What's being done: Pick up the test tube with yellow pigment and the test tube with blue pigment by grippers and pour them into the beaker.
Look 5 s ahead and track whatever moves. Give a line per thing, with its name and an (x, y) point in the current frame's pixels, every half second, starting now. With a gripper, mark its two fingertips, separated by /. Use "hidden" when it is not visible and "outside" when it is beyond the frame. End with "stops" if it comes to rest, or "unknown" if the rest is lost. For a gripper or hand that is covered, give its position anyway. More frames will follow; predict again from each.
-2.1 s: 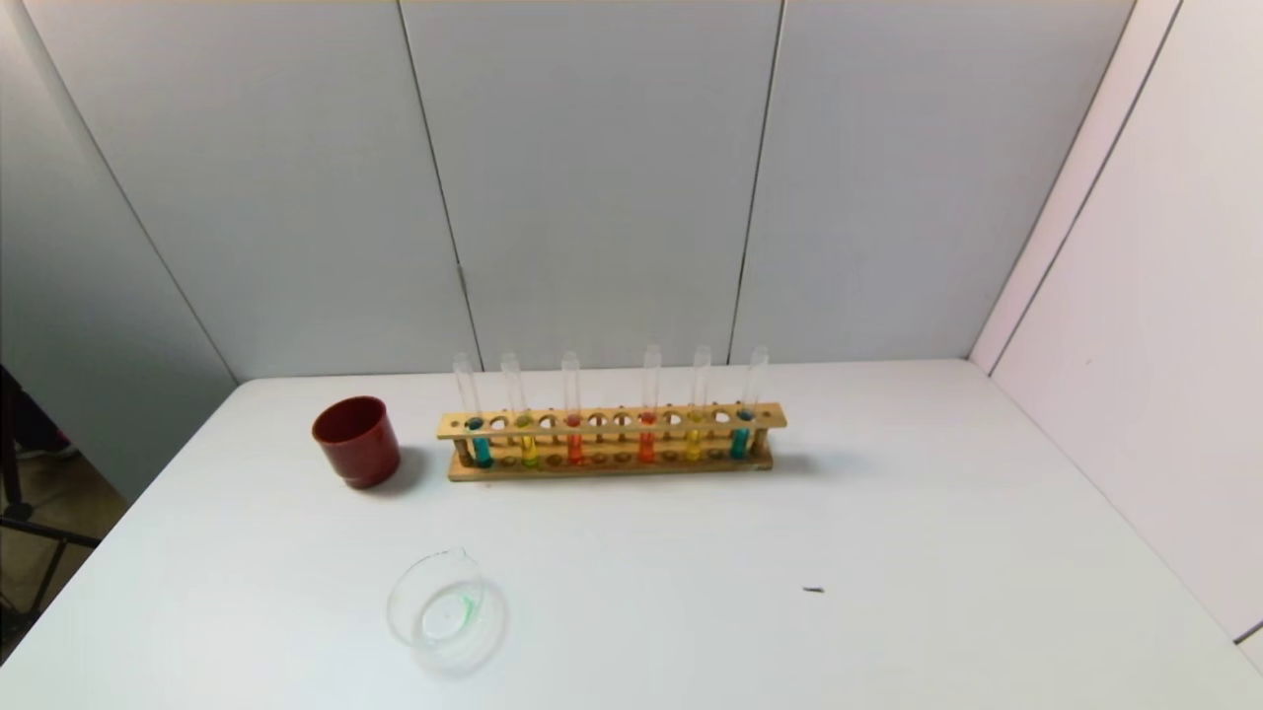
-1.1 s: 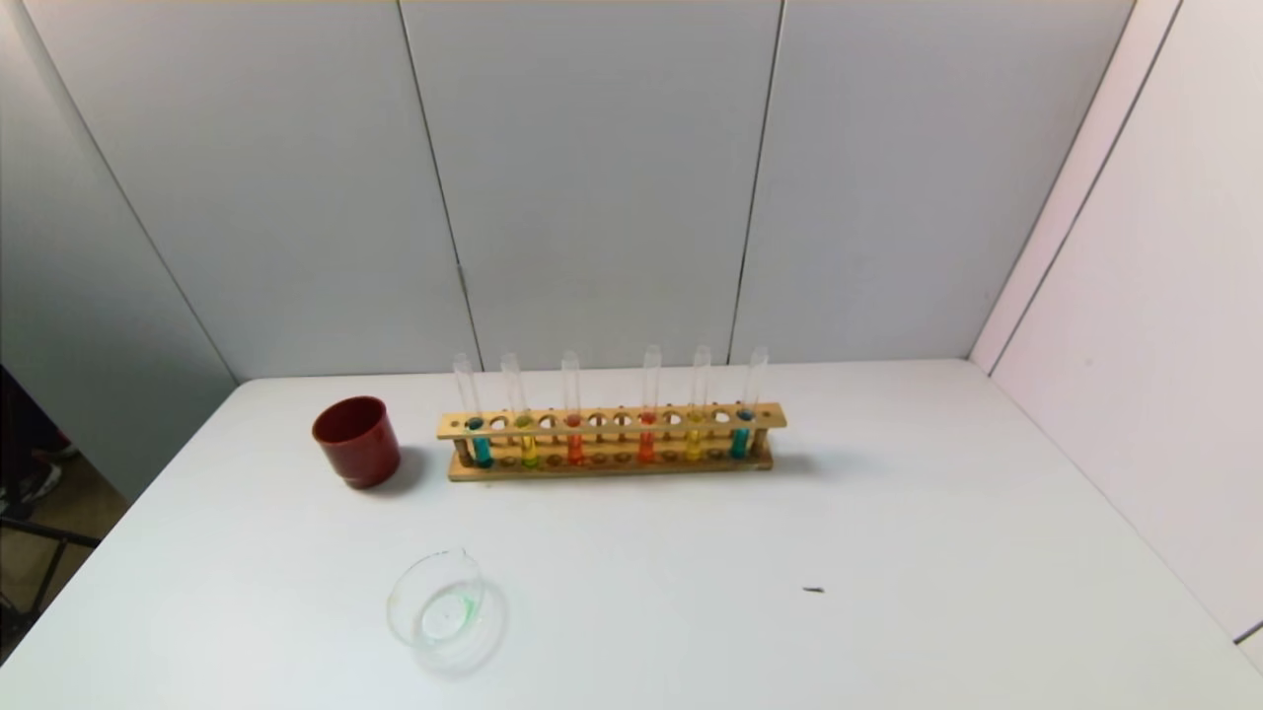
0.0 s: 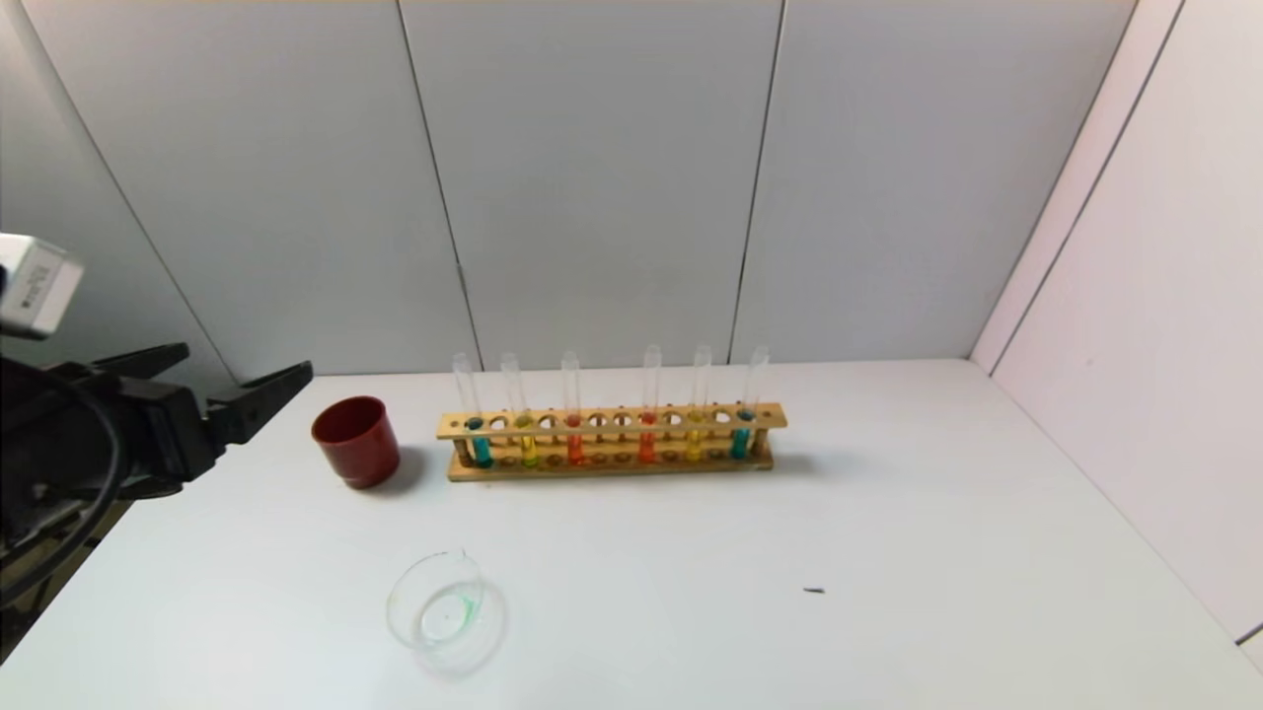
test tube with blue liquid: (472, 410) (472, 410) (472, 410) (472, 410) (472, 410) (472, 410) (471, 410) (470, 410) (469, 409) (465, 396) (459, 372)
robot's left gripper: (205, 357)/(313, 370) (316, 349)/(406, 356) (393, 382)/(474, 391) (411, 386)/(490, 396) (423, 375)/(499, 382) (430, 383)/(504, 390) (439, 380)/(497, 386) (463, 385)/(475, 386) (465, 389)/(477, 390) (461, 379)/(473, 381) (458, 353)/(471, 355)

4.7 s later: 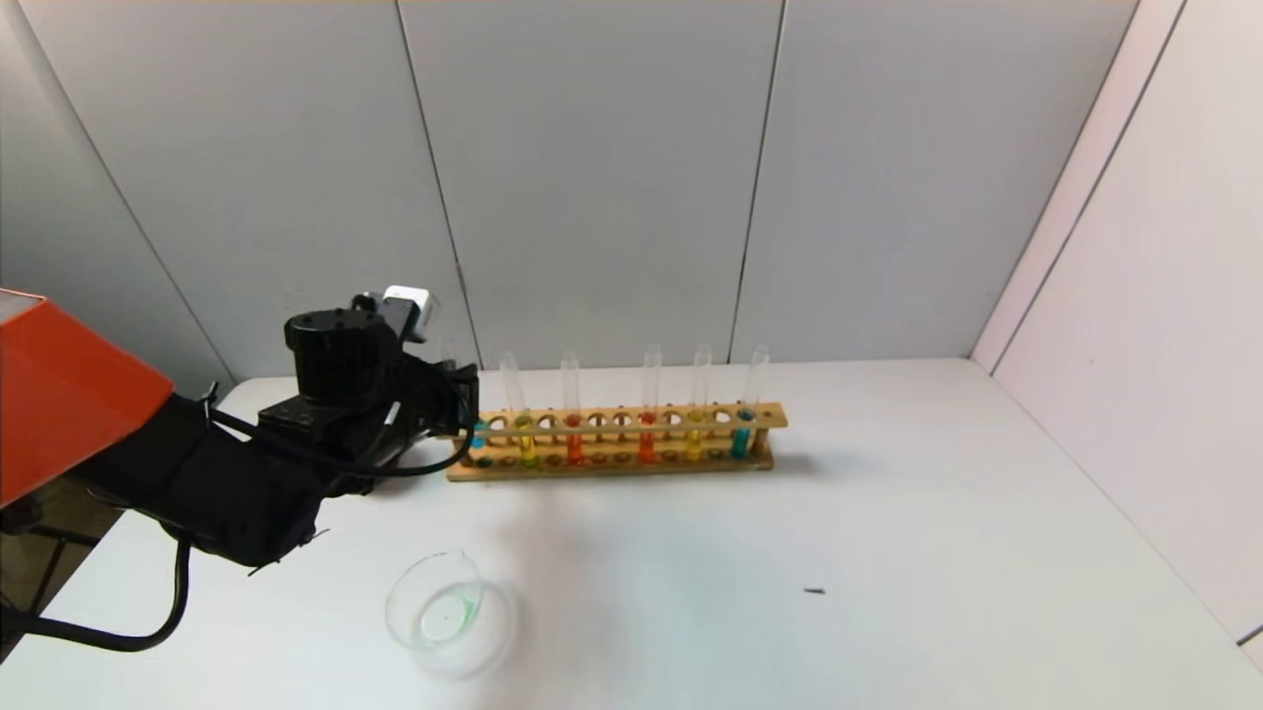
test tube with blue liquid: (462, 385) (456, 361) (438, 343) (388, 368) (302, 443) (242, 515) (230, 559) (266, 587) (293, 611) (302, 627) (291, 623)
robot's left gripper: (459, 369)/(471, 371) (458, 341)/(470, 343) (450, 310)/(463, 312) (392, 317)/(407, 320) (309, 409)/(327, 415) (262, 489)/(277, 501) (284, 522)/(295, 537) (343, 548)/(353, 563) (345, 587)/(352, 603) (353, 593)/(358, 610) (340, 599)/(342, 617)

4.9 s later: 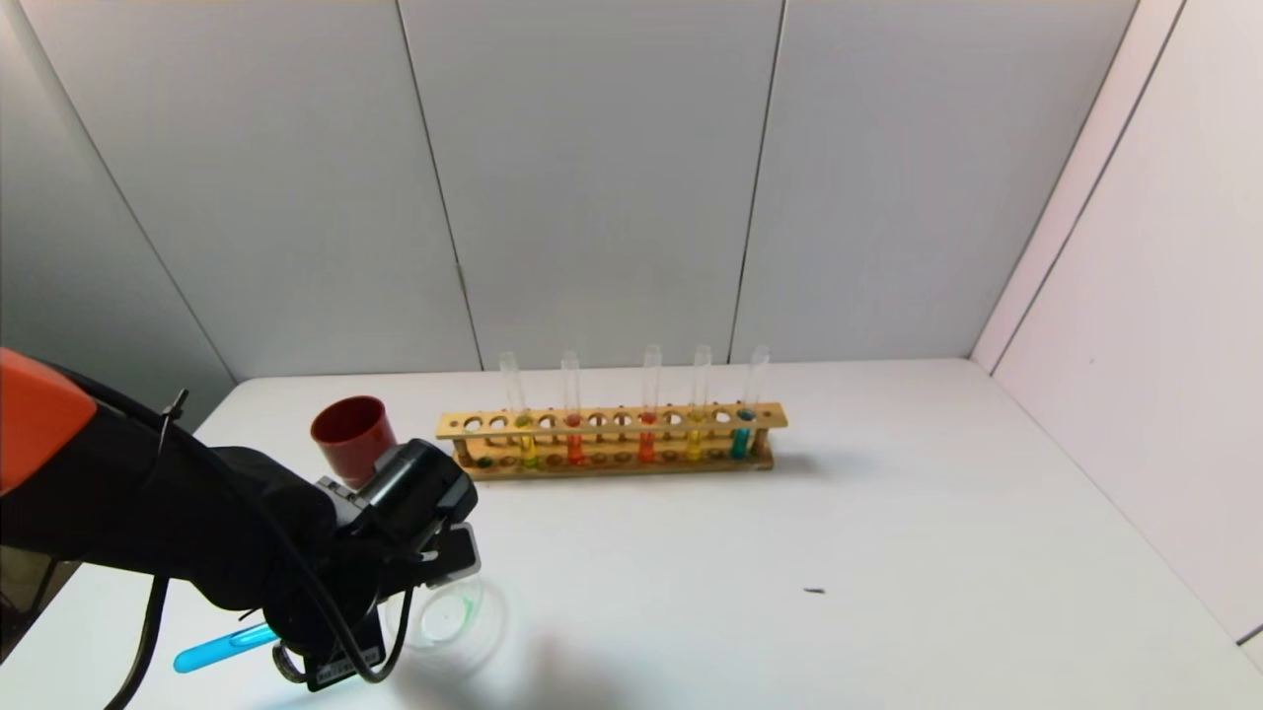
test tube with blue liquid: (294, 625) (284, 619) (273, 609) (263, 598) (278, 593) (295, 596) (302, 599) (304, 601) (300, 593) (282, 571) (237, 542)
robot's left gripper: (345, 597)/(348, 614) (342, 592)/(344, 610) (331, 592)/(331, 610) (325, 585)/(323, 604) (340, 580)/(338, 599) (352, 587)/(349, 606) (359, 593)/(356, 612) (357, 597)/(353, 615) (360, 584)/(358, 602) (349, 547)/(352, 565) (304, 495)/(313, 511)

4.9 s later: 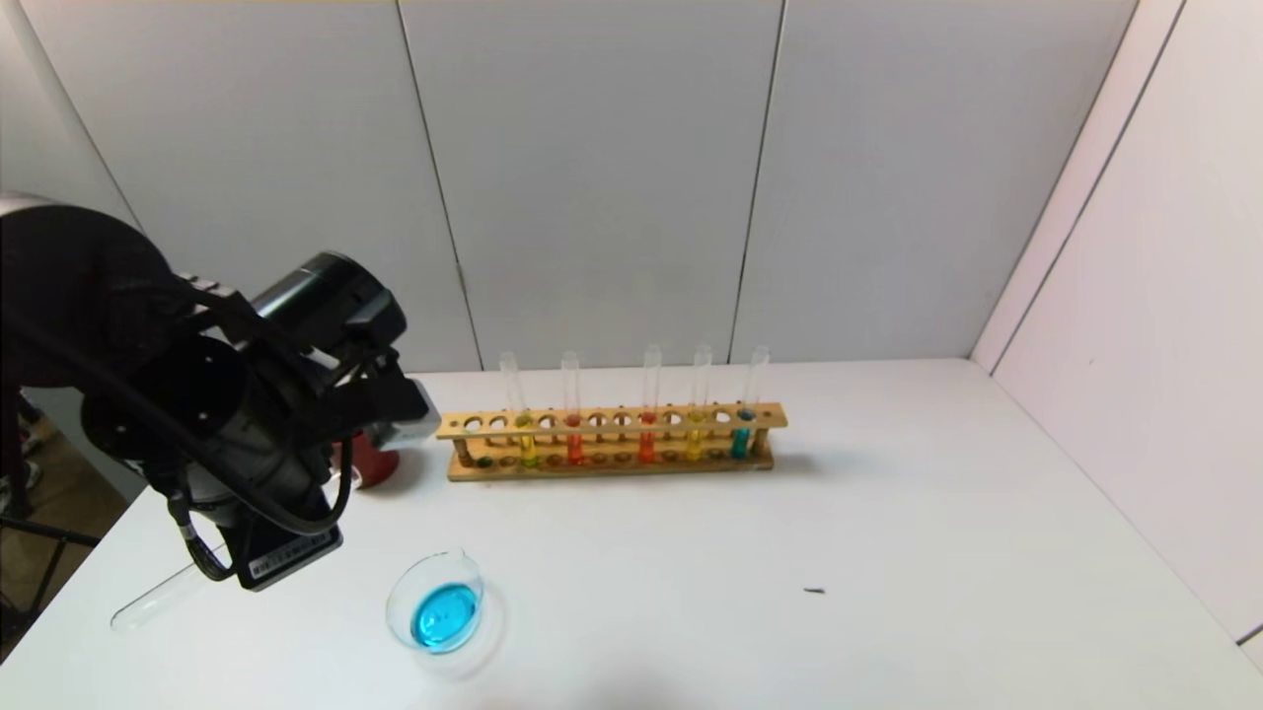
test tube with blue liquid: (231, 552) (277, 473) (320, 411) (338, 381) (353, 356) (359, 386) (361, 406) (366, 410) (371, 412) hidden hidden
robot's left gripper: (303, 507)/(311, 524) (321, 424)/(334, 435) (340, 365)/(354, 371) (352, 326)/(366, 330) (362, 317)/(375, 320) (369, 342)/(382, 344) (363, 363)/(375, 365) (354, 374)/(374, 378) (316, 371)/(392, 383) (318, 392)/(412, 404) (370, 415)/(470, 426)

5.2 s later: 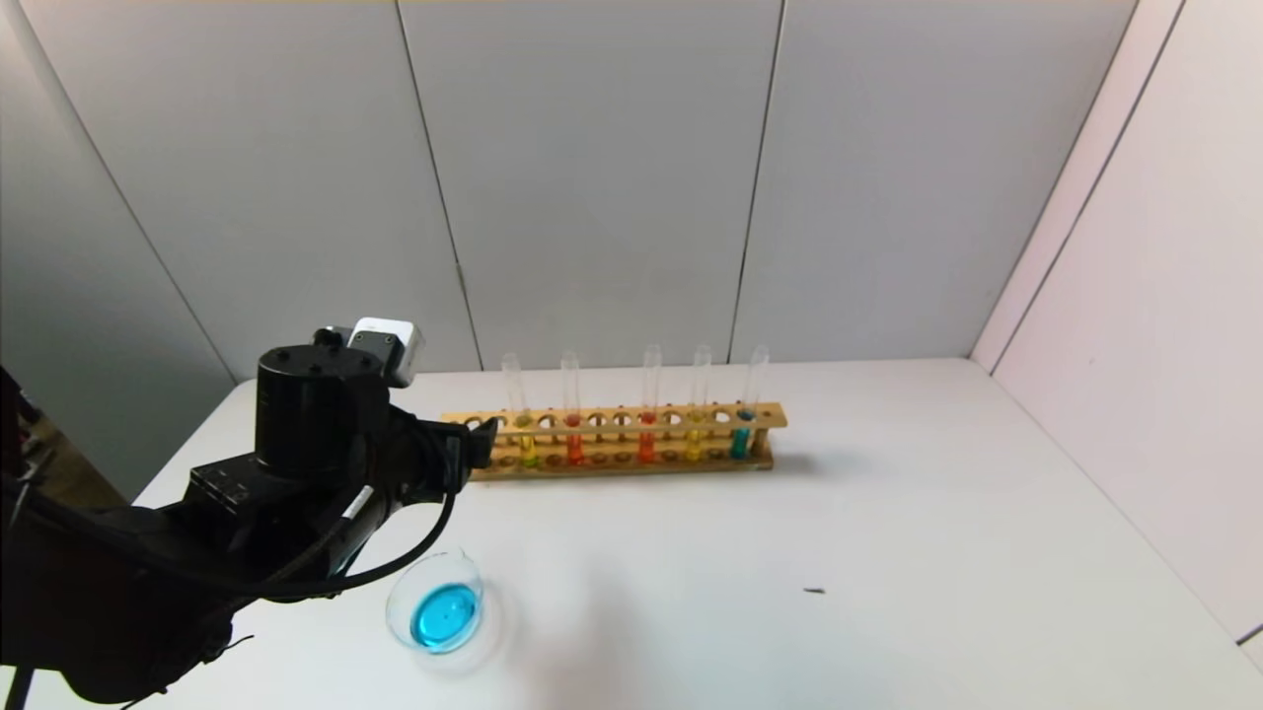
test tube with yellow liquid: (519, 410) (519, 410) (519, 410) (519, 410) (519, 410) (519, 410) (519, 410) (519, 408) (515, 379) (508, 351) (471, 360)
robot's left gripper: (392, 414)/(491, 425) (444, 396)/(533, 404) (464, 373)/(549, 378) (474, 364)/(556, 368) (477, 367)/(556, 370) (501, 374)/(534, 376) (520, 388)/(534, 389) (518, 386)/(532, 386) (511, 358)/(525, 359) (503, 330)/(517, 331) (496, 291)/(511, 292)

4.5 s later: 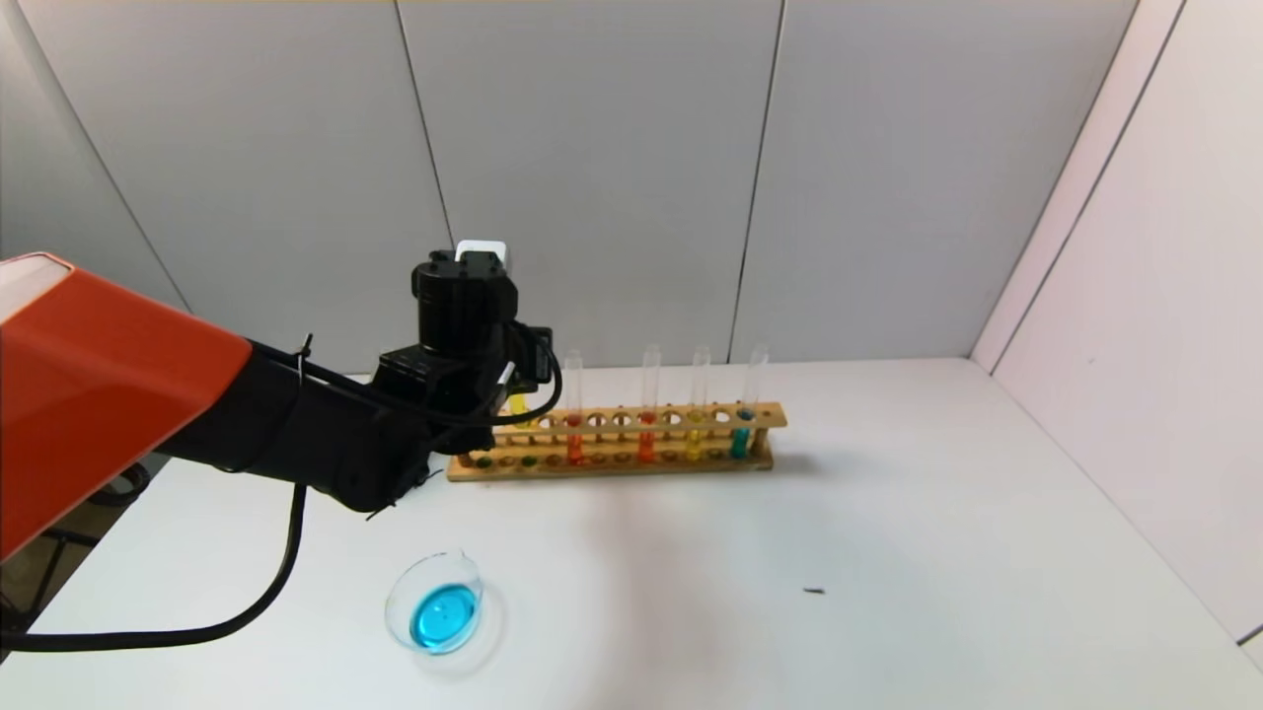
test tube with yellow liquid: (507, 349) (468, 361) (429, 373) (389, 410) (360, 473) (342, 506) (314, 548) (291, 577) (284, 597) (274, 623) hidden
robot's left gripper: (503, 328)/(517, 329) (495, 289)/(510, 290) (454, 303)/(471, 304) (396, 366)/(415, 369) (373, 432)/(392, 437) (364, 457)/(381, 465) (353, 509)/(368, 520) (336, 536)/(348, 550) (319, 559)/(329, 575) (328, 595)/(336, 612) (350, 611)/(355, 629)

